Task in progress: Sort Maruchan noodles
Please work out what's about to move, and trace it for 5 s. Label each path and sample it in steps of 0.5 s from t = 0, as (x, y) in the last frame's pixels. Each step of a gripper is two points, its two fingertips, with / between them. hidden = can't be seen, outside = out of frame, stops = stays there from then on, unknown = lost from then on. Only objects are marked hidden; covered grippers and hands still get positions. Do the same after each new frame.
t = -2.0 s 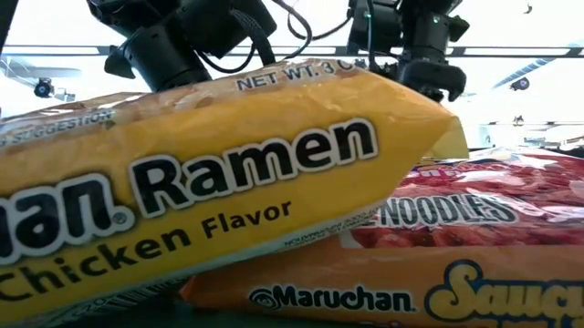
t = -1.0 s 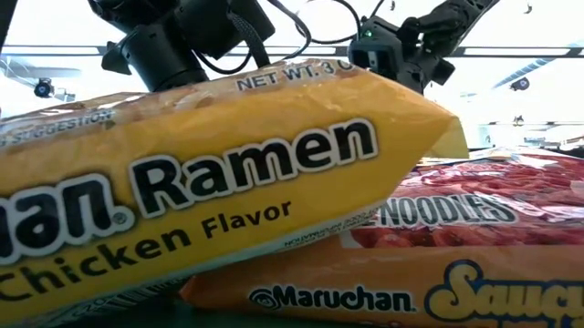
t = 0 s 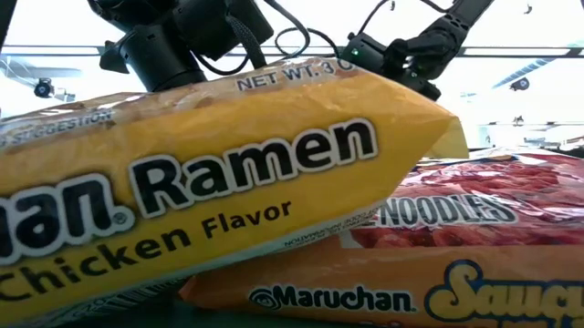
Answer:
robot's left gripper: (253, 240)/(262, 238) (255, 240)/(260, 238) (254, 240)/(259, 238) (243, 230)/(254, 226) (238, 182)/(248, 176) (247, 178)/(256, 172) (268, 216)/(274, 214) (250, 254)/(255, 253) (246, 259)/(251, 259) stops
robot's right gripper: (320, 171)/(334, 198) (316, 180)/(331, 208) (318, 183)/(327, 202) (323, 176)/(327, 187) (330, 151)/(334, 162) (339, 142)/(342, 153) (345, 165)/(352, 183) (347, 169)/(354, 186) (344, 168)/(354, 188) (325, 162)/(340, 189) (308, 174)/(326, 203)

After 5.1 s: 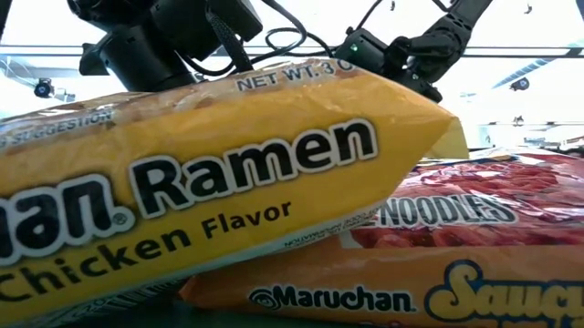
robot's left gripper: (246, 258)/(251, 258) (250, 256)/(255, 255) (257, 224)/(268, 221) (247, 201)/(259, 198) (227, 198)/(238, 195) (217, 197)/(228, 195) (219, 197)/(230, 194) (221, 190)/(231, 188) (217, 189)/(228, 187) (213, 190)/(223, 189) (210, 191)/(220, 190)
robot's right gripper: (308, 175)/(325, 204) (311, 177)/(322, 197) (316, 183)/(321, 192) (320, 181)/(321, 183) (318, 154)/(318, 154) (316, 108)/(316, 108) (315, 93)/(315, 93) (312, 115)/(312, 115) (307, 156)/(307, 156) (315, 176)/(316, 176) (313, 160)/(318, 161)

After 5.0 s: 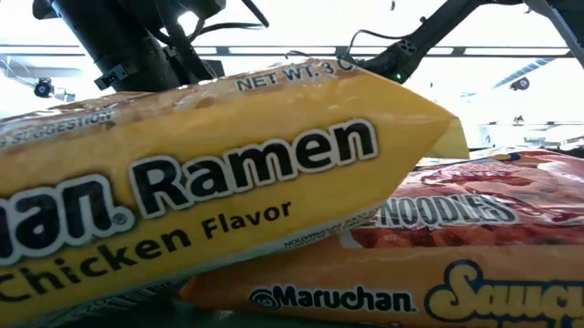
yellow creamy chicken ramen packet: (187, 187) (187, 187) (187, 187) (187, 187) (187, 187) (187, 187) (153, 164) (130, 198) (142, 213) (146, 214) (146, 215)
orange Saucy Noods packet: (438, 242) (438, 242) (438, 242) (438, 242) (438, 242) (438, 242) (415, 212) (373, 207) (373, 215) stops
robot's left gripper: (210, 191)/(221, 190) (205, 200)/(217, 198) (212, 183)/(220, 180) (201, 117)/(198, 105) (236, 41)/(238, 18) outside outside (290, 12)/outside (300, 68)/(313, 49) (300, 127)/(314, 110) (288, 141)/(318, 108)
robot's right gripper: (311, 160)/(316, 161) (328, 134)/(333, 136) (345, 99)/(347, 104) (358, 43)/(361, 61) outside/(444, 27) (508, 72)/(492, 111) (453, 188)/(447, 200) (361, 202)/(364, 204) (383, 128)/(381, 133) (423, 173)/(421, 178) (447, 234)/(447, 238)

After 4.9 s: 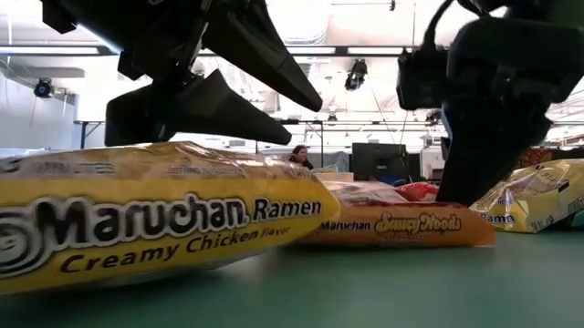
yellow creamy chicken ramen packet: (144, 214) (153, 220) stops
orange Saucy Noods packet: (376, 215) (383, 209) (383, 209) (382, 202) (391, 200) (342, 160) (267, 149) (187, 145) (108, 142) (109, 152) (108, 162)
robot's left gripper: (293, 136)/(318, 107) (260, 180)/(303, 140) (266, 206)/(309, 168) (313, 206)/(354, 162) (329, 192)/(342, 178) (304, 140)/(312, 132) (187, 74)/(192, 70) (112, 78)/(114, 77) (98, 129)/(100, 128) (93, 144)/(95, 144) (89, 151)/(95, 150)
robot's right gripper: (447, 225)/(446, 229) (453, 248)/(454, 251) (449, 247)/(449, 250) (447, 245)/(447, 248) (468, 211)/(464, 219) (458, 81)/(452, 98) (456, 46)/(449, 65) stops

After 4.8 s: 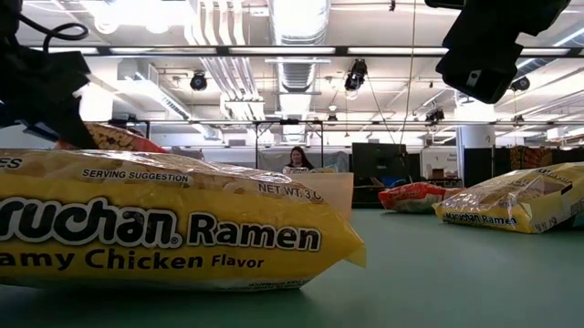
yellow creamy chicken ramen packet: (155, 220) (155, 220) (155, 220) (155, 220) (155, 220) (155, 220) (155, 220) (155, 220) (157, 220) (248, 213) (284, 212)
orange Saucy Noods packet: (109, 159) (105, 168) (102, 175) hidden hidden hidden hidden hidden hidden hidden hidden
robot's left gripper: (90, 150)/(94, 149) (88, 146)/(94, 145) (82, 153)/(89, 153) (84, 148)/(98, 148) (104, 122)/(120, 118) (189, 72)/(204, 52) (102, 64)/(128, 33) (68, 60)/(97, 25) (94, 154)/(126, 129) (227, 189)/(253, 177) (259, 161)/(287, 143)
robot's right gripper: (456, 47)/(449, 67) (456, 47)/(449, 67) (456, 47)/(449, 67) (456, 48)/(449, 67) (439, 53)/(433, 69) (440, 53)/(433, 69) (438, 43)/(436, 63) (409, 51)/(411, 68) (405, 34)/(407, 53) (412, 85)/(413, 103) (401, 95)/(402, 110)

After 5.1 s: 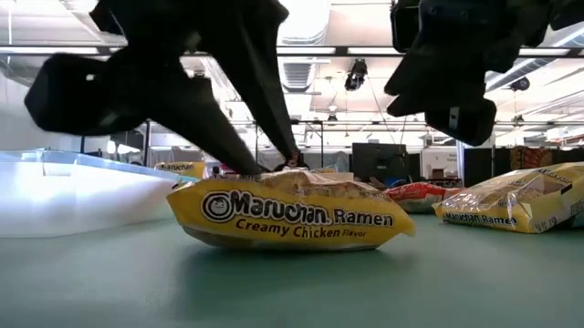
yellow creamy chicken ramen packet: (288, 211) (279, 200) (279, 198) (278, 198) (277, 199) (276, 198) (275, 196) (273, 187) (277, 181) (282, 169) (300, 166)
robot's left gripper: (257, 178)/(285, 162) (216, 264)/(249, 251) (211, 267)/(243, 256) (224, 263)/(254, 253) (224, 263)/(254, 254) (223, 263)/(253, 254) (225, 262)/(254, 253) (245, 177)/(277, 160) (194, 70)/(230, 48) (209, 58)/(235, 36) (233, 53)/(259, 26)
robot's right gripper: (393, 97)/(395, 112) (363, 100)/(365, 113) (353, 79)/(356, 122) (326, 104)/(334, 156) (316, 129)/(325, 171) (301, 138)/(313, 177) (291, 155)/(303, 192) (294, 161)/(299, 179) (310, 162)/(309, 179) (330, 147)/(321, 163) (347, 133)/(334, 148)

